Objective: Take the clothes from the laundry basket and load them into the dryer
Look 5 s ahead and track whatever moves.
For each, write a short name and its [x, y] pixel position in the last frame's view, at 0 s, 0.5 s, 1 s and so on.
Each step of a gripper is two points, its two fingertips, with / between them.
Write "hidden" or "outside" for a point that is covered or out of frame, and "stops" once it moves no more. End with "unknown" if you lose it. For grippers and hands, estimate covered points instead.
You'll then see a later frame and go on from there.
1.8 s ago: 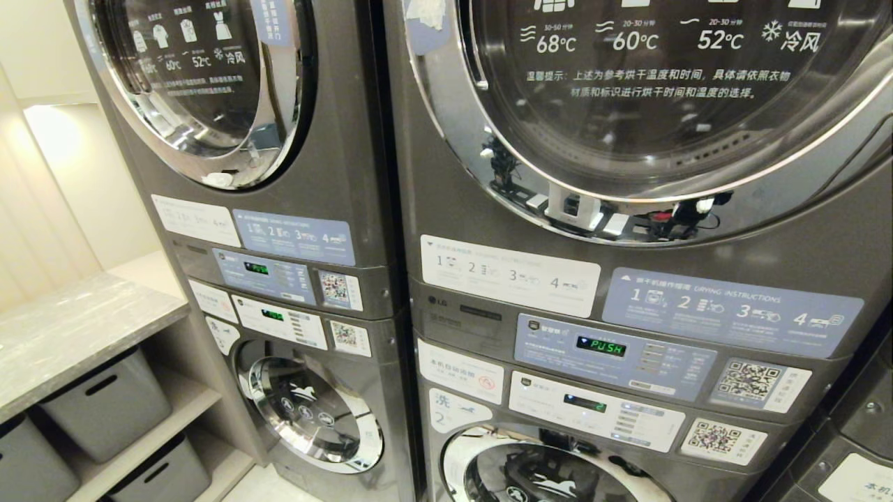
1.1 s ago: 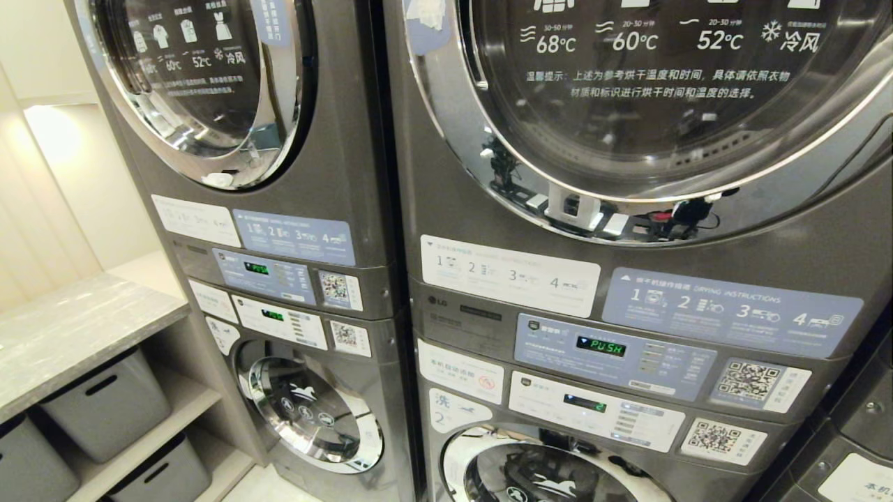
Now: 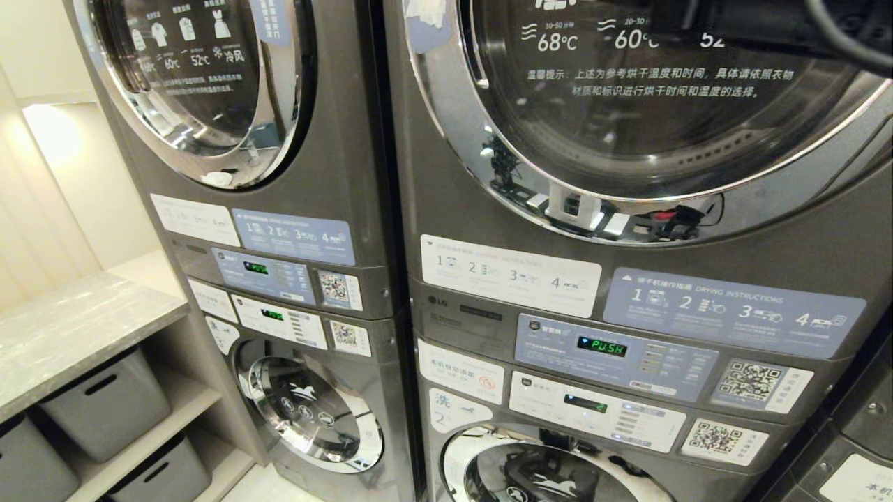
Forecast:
right gripper: outside outside [391, 53]/[393, 61] [409, 79]/[412, 87] [412, 88]/[414, 96] [398, 95]/[400, 103] [371, 52]/[374, 60] [343, 0]/[346, 8] [346, 0]/[348, 9] [347, 4]/[349, 16] [343, 5]/[346, 23]

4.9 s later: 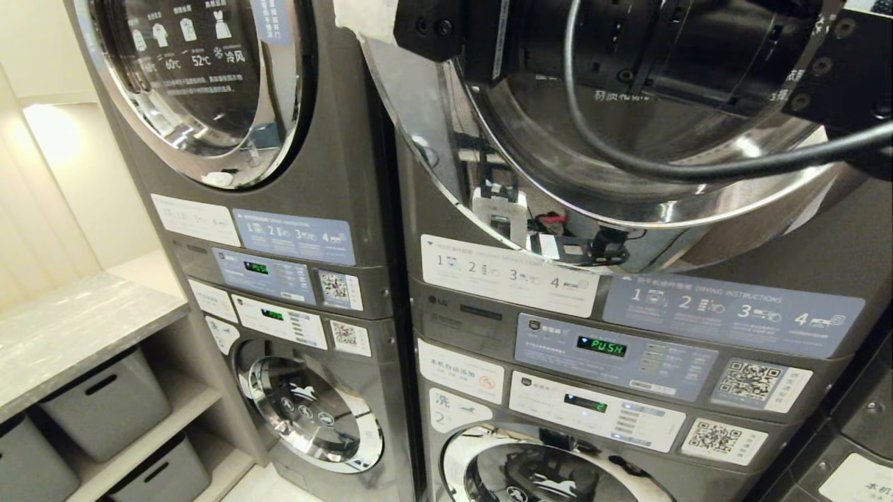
right gripper: [335, 4]/[338, 21] [395, 9]/[396, 34] outside outside outside outside [347, 43]/[349, 55] [368, 56]/[370, 65] [388, 63]/[390, 71] [384, 76]/[387, 85] [378, 40]/[381, 48]

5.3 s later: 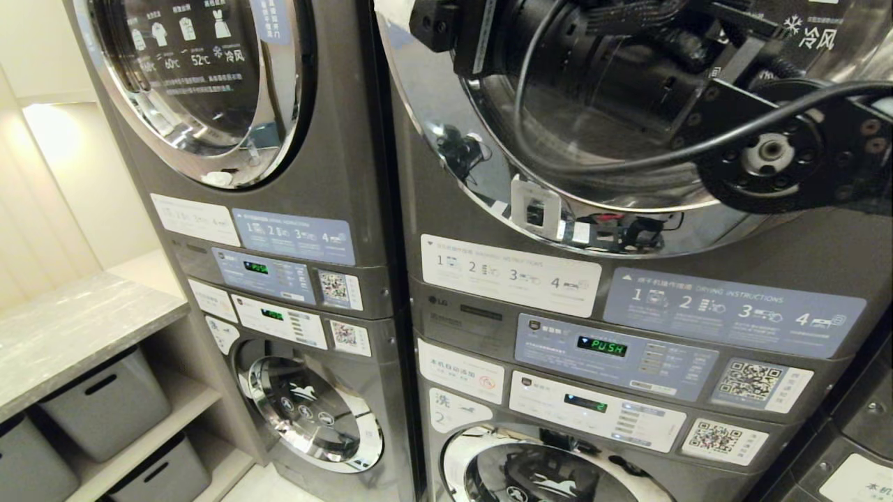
right gripper: [374, 0]/[377, 8] [390, 0]/[392, 6] [377, 19]/[379, 33] [362, 33]/[363, 48] [367, 18]/[368, 34] [466, 0]/[469, 3] outside outside outside outside outside

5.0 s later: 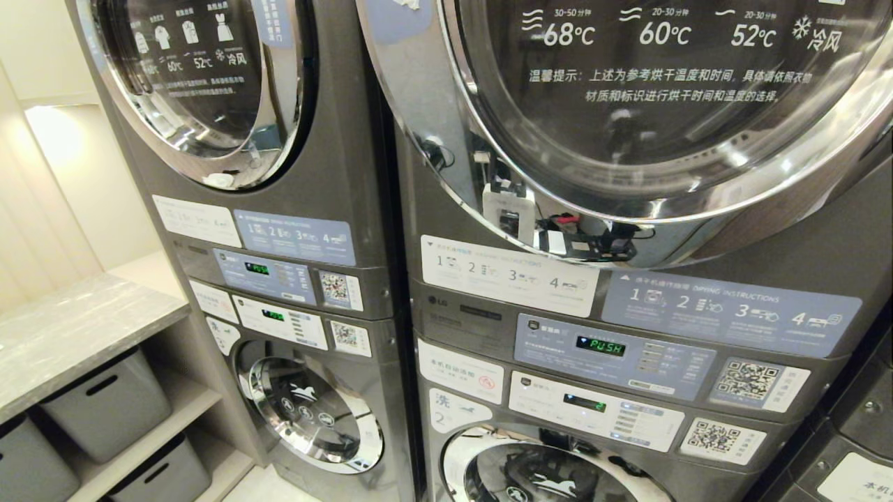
round chrome-rimmed dryer door: [653, 46] [653, 46] [653, 46] [601, 46] [460, 43] [384, 42] [389, 42] stops
left gripper: outside outside outside outside outside outside outside outside outside [116, 100]/[120, 113] [161, 86]/[165, 99]

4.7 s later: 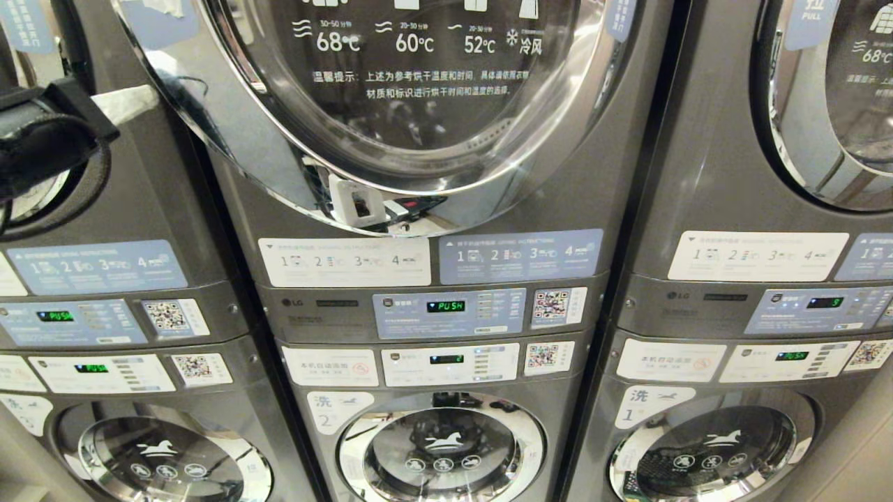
round chrome-rimmed dryer door: [392, 42] [393, 42] [393, 42] [400, 42] [416, 42] [431, 42] [498, 43] [645, 45] [791, 48] [833, 46] [837, 42]
left gripper: [152, 89]/[156, 102] [169, 84]/[173, 96] [185, 78]/[190, 89] [158, 83]/[164, 98] [157, 95]/[165, 115] [214, 111]/[221, 132] [265, 129]/[271, 149] [296, 150]/[301, 167] [327, 170]/[331, 185] outside outside

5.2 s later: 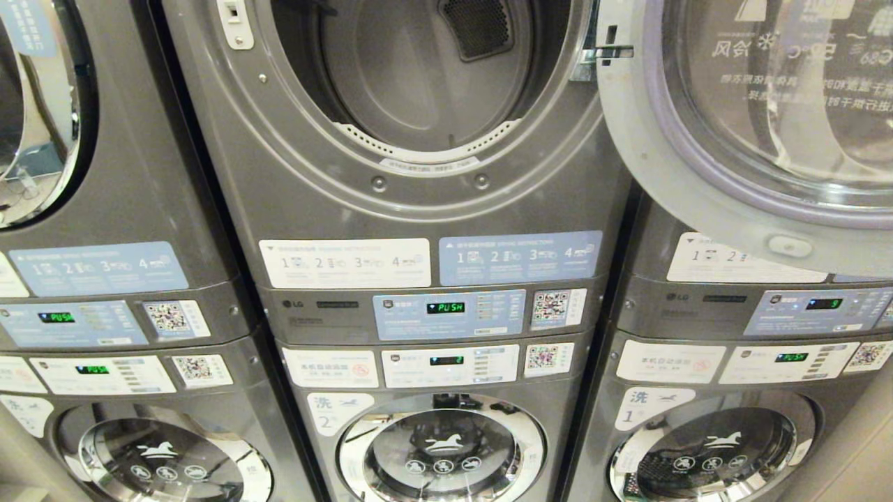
round chrome-rimmed dryer door: [837, 40] [839, 38] [839, 38] [836, 38] [795, 41] [792, 40] [795, 35] [798, 29] [802, 22] [806, 14] [811, 4]

